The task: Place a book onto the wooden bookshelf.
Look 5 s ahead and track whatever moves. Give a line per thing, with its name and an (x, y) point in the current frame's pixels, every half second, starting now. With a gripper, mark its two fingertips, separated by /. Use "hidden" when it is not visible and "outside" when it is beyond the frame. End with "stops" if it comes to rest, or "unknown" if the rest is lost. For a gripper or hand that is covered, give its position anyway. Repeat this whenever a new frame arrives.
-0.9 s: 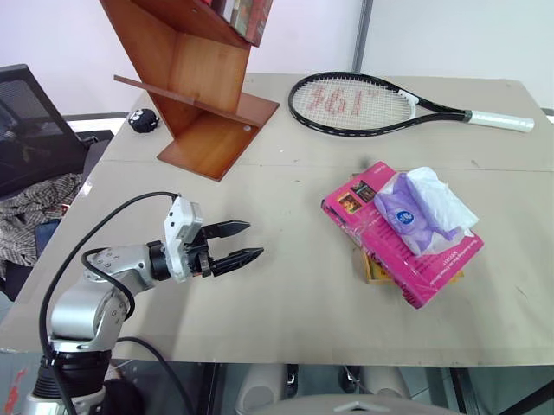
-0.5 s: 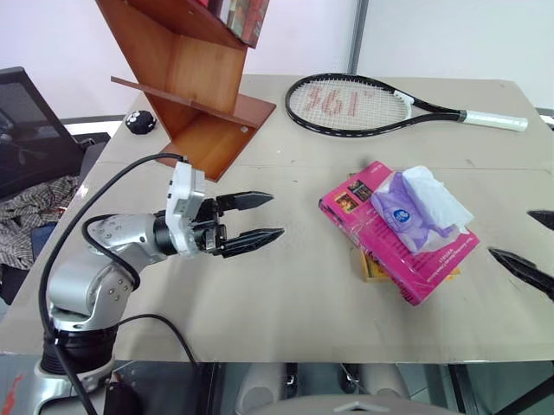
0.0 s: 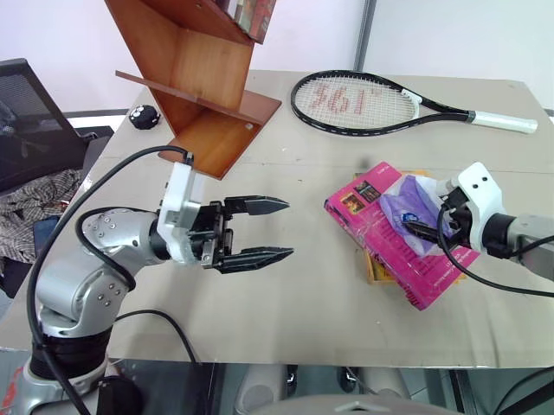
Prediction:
purple and white tissue pack: (424, 214) (462, 215) (500, 216) (532, 217) (534, 219) (536, 222) stops
pink book: (402, 232) (402, 232) (402, 232) (402, 232) (390, 228) (378, 224) (372, 222) (376, 220) (370, 208) (352, 104) (307, 82)
left gripper: (290, 205)/(294, 251) (301, 202)/(307, 247) (313, 199)/(320, 243) (313, 198)/(321, 239) (302, 211)/(312, 246) (290, 225)/(302, 252) (295, 233)/(307, 252) (346, 213)/(343, 231) (345, 199)/(341, 214) (314, 117)/(322, 131) (273, 82)/(283, 106)
right gripper: (415, 205)/(403, 223) (456, 210)/(441, 225) (497, 214)/(480, 227) (528, 231)/(502, 244) (508, 240)/(483, 259) (488, 249)/(463, 275) (486, 252)/(461, 295) (486, 258)/(462, 316) (485, 250)/(458, 307) (467, 199)/(434, 250) (465, 182)/(429, 232)

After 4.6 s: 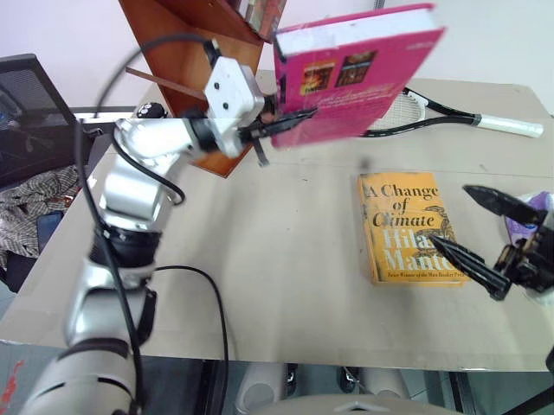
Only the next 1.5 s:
pink book: (348, 79) (297, 83) (245, 87) (197, 90)
left gripper: (306, 98)/(318, 111) (264, 78)/(274, 105) (222, 58)/(231, 100) (181, 63)/(191, 118)
right gripper: (462, 187)/(428, 236) (465, 181)/(429, 231) (468, 176)/(431, 226) (477, 178)/(441, 224)

